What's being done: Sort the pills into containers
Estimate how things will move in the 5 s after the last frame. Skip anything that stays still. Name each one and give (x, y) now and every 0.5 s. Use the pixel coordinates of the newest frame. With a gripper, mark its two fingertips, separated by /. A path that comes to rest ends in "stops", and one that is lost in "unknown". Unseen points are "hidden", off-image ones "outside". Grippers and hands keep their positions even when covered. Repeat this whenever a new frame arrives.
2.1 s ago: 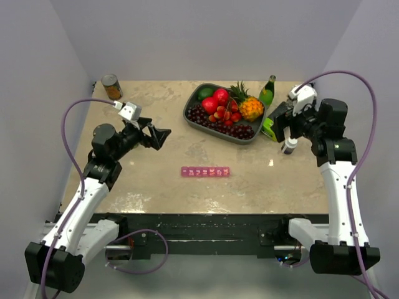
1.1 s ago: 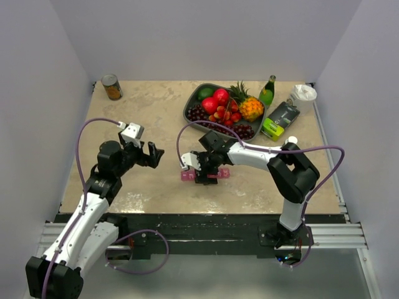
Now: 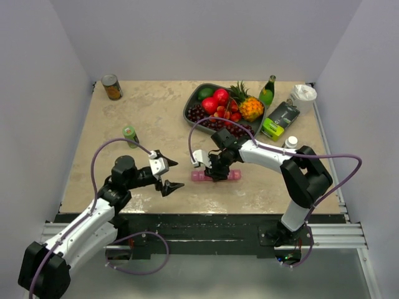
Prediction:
robot's left gripper: (178, 164)/(184, 183) (189, 174)/(191, 195) (191, 175)/(193, 195) (193, 173)/(195, 193) (193, 171)/(196, 191) (194, 171)/(197, 185) (195, 173)/(197, 184) (193, 171)/(196, 180) (193, 172)/(197, 178) (190, 167)/(195, 169) (184, 165)/(189, 166)

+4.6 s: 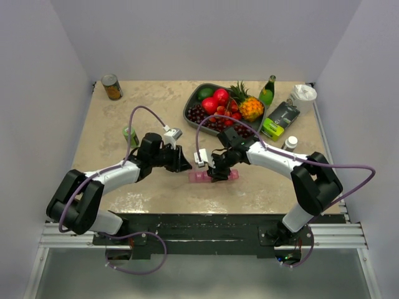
white pill bottle with dark label: (289, 146) (289, 146) (289, 146) hidden (289, 146) (289, 146) (285, 145) (257, 157) (225, 161) (218, 160) (218, 167)
white bottle cap: (292, 141) (292, 141) (292, 141) hidden (292, 141) (292, 141) hidden (261, 153) (232, 156) (227, 154) (228, 162)
robot's left gripper: (188, 166)/(192, 167) (183, 164)/(189, 165) (157, 139)/(172, 143) (146, 141)/(163, 149) (149, 145)/(166, 154) (150, 145)/(166, 154) (154, 146)/(169, 156) (178, 159)/(185, 177) (205, 158)/(211, 182) (217, 152)/(224, 171) (219, 163)/(222, 176)
robot's right gripper: (212, 180)/(210, 172) (212, 181)/(210, 172) (213, 182)/(213, 171) (232, 154)/(237, 133) (284, 145)/(304, 137) (283, 145)/(299, 139) (286, 142)/(293, 139) (259, 156)/(263, 151) (231, 160)/(232, 153) (226, 159)/(226, 152) (228, 169)/(226, 160)

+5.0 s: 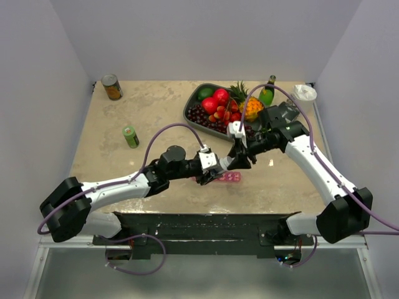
white pill bottle with dark label: (219, 167) (212, 170) (205, 170) (205, 170) (207, 177) (202, 172) (198, 167) (196, 165) (195, 164) (197, 168) (202, 178)
white bottle cap: (229, 162) (219, 167) (213, 166) (213, 166) (215, 174) (208, 168) (204, 161) (202, 159) (201, 158) (204, 163) (210, 175)
robot's left gripper: (219, 162)/(222, 175) (211, 167)/(213, 180) (206, 164)/(211, 177) (206, 166)/(210, 179) (206, 174)/(208, 187) (200, 168)/(205, 181) (196, 162)/(202, 173) (194, 160)/(201, 171) (195, 158)/(202, 169) (197, 162)/(202, 174) (206, 175)/(207, 188)
robot's right gripper: (228, 168)/(226, 159) (227, 173)/(222, 149) (212, 167)/(219, 158) (212, 169)/(214, 164) (219, 186)/(210, 163) (220, 156)/(226, 134) (211, 152)/(221, 142) (205, 166)/(211, 152) (201, 165)/(208, 154) (205, 165)/(206, 161) (214, 181)/(210, 167)

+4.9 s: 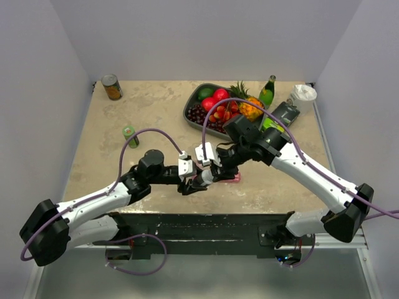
white pill bottle with dark label: (202, 179) (200, 172) (199, 170) (198, 171) (199, 174) (200, 177) (201, 177) (199, 173) (198, 172) (198, 175) (196, 177)
white bottle cap: (211, 176) (208, 168) (206, 165) (206, 167) (206, 170) (207, 173) (209, 174) (206, 169) (204, 169) (205, 170) (215, 162)
robot's left gripper: (206, 175)/(207, 188) (202, 166)/(206, 179) (200, 164)/(206, 176) (200, 165)/(205, 178) (201, 169)/(204, 183) (203, 172)/(205, 185) (204, 172)/(206, 186) (201, 168)/(205, 181) (200, 166)/(204, 179) (199, 169)/(203, 182) (196, 172)/(199, 185)
robot's right gripper: (213, 179)/(210, 169) (211, 169)/(215, 151) (203, 167)/(212, 156) (206, 171)/(207, 164) (210, 176)/(206, 167) (212, 179)/(207, 169) (208, 183)/(202, 161) (205, 169)/(210, 154) (204, 169)/(209, 158) (206, 172)/(205, 164) (207, 169)/(203, 160)

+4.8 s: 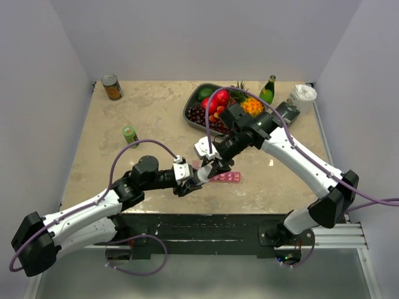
white pill bottle with dark label: (199, 177) (191, 176) (186, 156) (182, 136) (186, 151) (188, 172) (186, 174) (186, 175) (186, 176) stops
white bottle cap: (206, 172) (226, 150) hidden hidden hidden (255, 165) stops
robot's left gripper: (199, 173)/(202, 186) (190, 171)/(194, 184) (187, 150)/(194, 163) (148, 99)/(160, 113) (191, 157)/(196, 171) (182, 170)/(186, 181) (183, 172)/(187, 183) (183, 174)/(188, 184) (182, 178)/(187, 187) stops
robot's right gripper: (207, 176)/(203, 167) (223, 154)/(223, 146) (246, 160)/(251, 156) (248, 160)/(252, 156) (249, 162)/(253, 158) (248, 169)/(257, 162) (247, 169)/(260, 157) stops

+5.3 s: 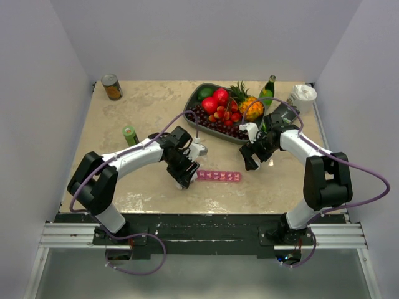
white pill bottle with dark label: (186, 179) (186, 178) (185, 178) (185, 177) (185, 177) (186, 176) (186, 175) (188, 170) (187, 168) (182, 169) (177, 171)
robot's left gripper: (181, 180)/(188, 187) (181, 179)/(188, 185) (181, 178)/(188, 185) (180, 179)/(188, 185) (181, 178)/(189, 184) (181, 178)/(189, 184) (182, 176)/(190, 183) (181, 176)/(188, 184) (184, 159)/(190, 172) (174, 159)/(181, 173) (176, 163)/(182, 177)
robot's right gripper: (247, 169)/(259, 157) (247, 169)/(259, 157) (247, 169)/(259, 157) (247, 169)/(259, 157) (247, 169)/(259, 157) (247, 169)/(258, 157) (247, 169)/(259, 157) (247, 169)/(259, 157) (249, 158)/(262, 143) (245, 160)/(249, 138) (257, 179)/(257, 157)

